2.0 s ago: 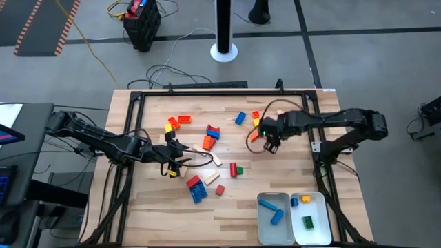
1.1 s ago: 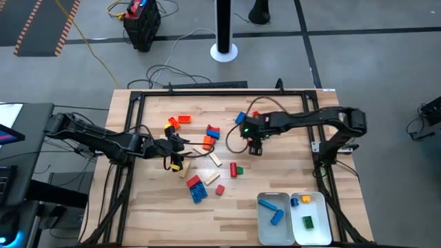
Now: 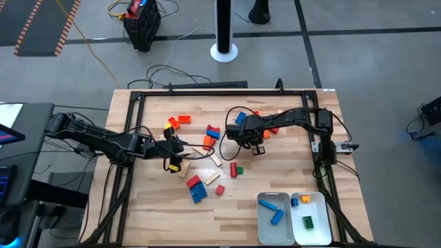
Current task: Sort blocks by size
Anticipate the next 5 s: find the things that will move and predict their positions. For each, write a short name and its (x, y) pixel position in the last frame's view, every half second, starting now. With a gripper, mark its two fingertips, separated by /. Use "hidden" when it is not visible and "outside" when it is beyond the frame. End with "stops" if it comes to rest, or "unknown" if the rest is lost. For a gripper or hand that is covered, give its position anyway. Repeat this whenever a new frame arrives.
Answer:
robot's right gripper: (257, 139)/(257, 135) (262, 156)/(262, 152) (285, 192)/(287, 187) (300, 204)/(304, 197) (289, 180)/(296, 171) (266, 153)/(271, 144) (255, 130)/(261, 123) (256, 133)/(263, 126) (258, 136)/(263, 130) (260, 136)/(260, 135) (256, 136)/(257, 135)

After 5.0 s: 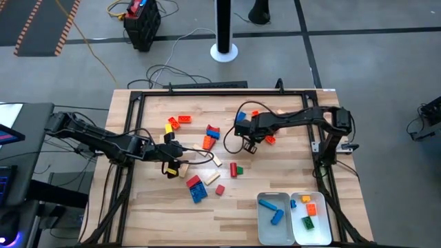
robot's right gripper: (256, 136)/(257, 135) (264, 144)/(264, 144) (283, 168)/(283, 168) (312, 199)/(313, 198) (307, 192)/(312, 187) (284, 166)/(288, 161) (267, 147)/(271, 141) (246, 130)/(255, 123) (251, 127)/(261, 121) stops

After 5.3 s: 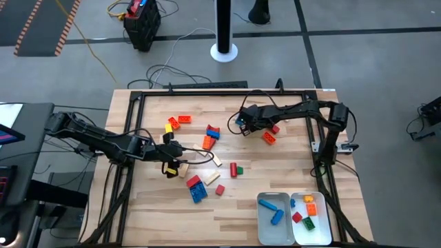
robot's right gripper: (253, 125)/(258, 123) (266, 143)/(271, 139) (292, 182)/(297, 177) (303, 198)/(311, 192) (292, 189)/(300, 182) (272, 151)/(279, 144) (269, 143)/(276, 135) (268, 143)/(275, 136) (267, 143)/(273, 137) (271, 149)/(275, 145) (283, 172)/(286, 166)

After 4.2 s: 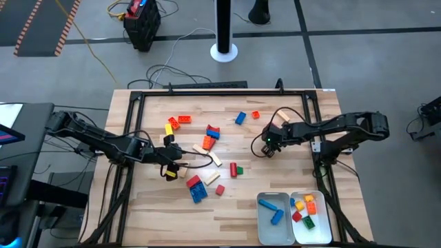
long orange brick: hidden hidden hidden (287, 196) (277, 199) (272, 200) stops
robot's left gripper: (187, 153)/(188, 163) (186, 153)/(187, 163) (186, 153)/(187, 163) (186, 153)/(187, 163) (186, 152)/(188, 162) (187, 152)/(188, 162) (188, 152)/(189, 162) (191, 153)/(192, 163) (194, 168)/(195, 178) (212, 183)/(211, 194) (224, 183)/(222, 193)
robot's right gripper: (268, 142)/(272, 138) (273, 159)/(276, 154) (289, 183)/(292, 177) (287, 201)/(290, 194) (272, 207)/(276, 197) (262, 169)/(268, 159) (258, 132)/(265, 124) (243, 143)/(249, 135) (235, 174)/(240, 164) (237, 179)/(241, 168) (250, 176)/(255, 166)

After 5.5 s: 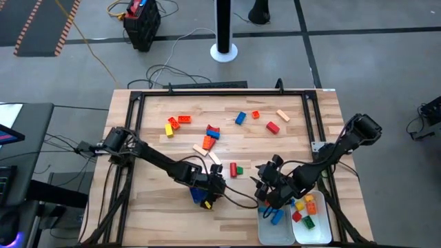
red cube: hidden hidden hidden hidden (230, 186) (231, 187) (232, 190) (232, 191) (252, 195) (270, 201) (286, 207)
robot's left gripper: (225, 186)/(223, 195) (223, 186)/(220, 196) (222, 186)/(220, 195) (222, 177)/(220, 184) (236, 185)/(234, 193) (237, 185)/(235, 193) (239, 188)/(236, 197) (239, 189)/(236, 198) (227, 180)/(224, 193) (220, 180)/(218, 193) (215, 171)/(213, 184)
robot's right gripper: (250, 176)/(255, 166) (250, 176)/(255, 166) (250, 176)/(255, 165) (256, 175)/(262, 165) (246, 193)/(246, 183) (235, 192)/(234, 185) (233, 194)/(231, 188) (230, 192)/(229, 188) (244, 199)/(244, 193) (286, 202)/(288, 197) (300, 211)/(305, 204)

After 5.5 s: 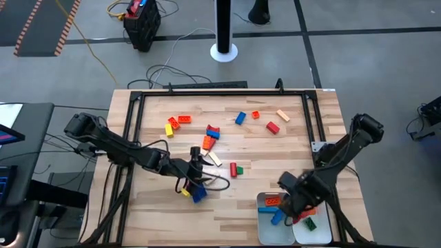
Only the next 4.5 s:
red cylinder: (234, 169) (234, 169) (234, 169) (233, 169) (232, 168) (232, 167) (234, 172) (237, 177) (239, 181) (240, 180)
robot's left gripper: (213, 166)/(212, 178) (224, 164)/(225, 177) (235, 162)/(235, 177) (234, 163)/(234, 177) (233, 165)/(233, 176) (232, 162)/(232, 168) (239, 168)/(239, 174) (243, 175)/(242, 181) (245, 179)/(244, 186) (246, 178)/(245, 185)
robot's right gripper: (288, 199)/(294, 191) (274, 171)/(278, 163) (267, 166)/(270, 158) (265, 169)/(268, 161) (265, 169)/(268, 161) (269, 173)/(272, 165) (252, 173)/(255, 165) (237, 181)/(240, 171) (239, 188)/(242, 176) (239, 187)/(242, 175)

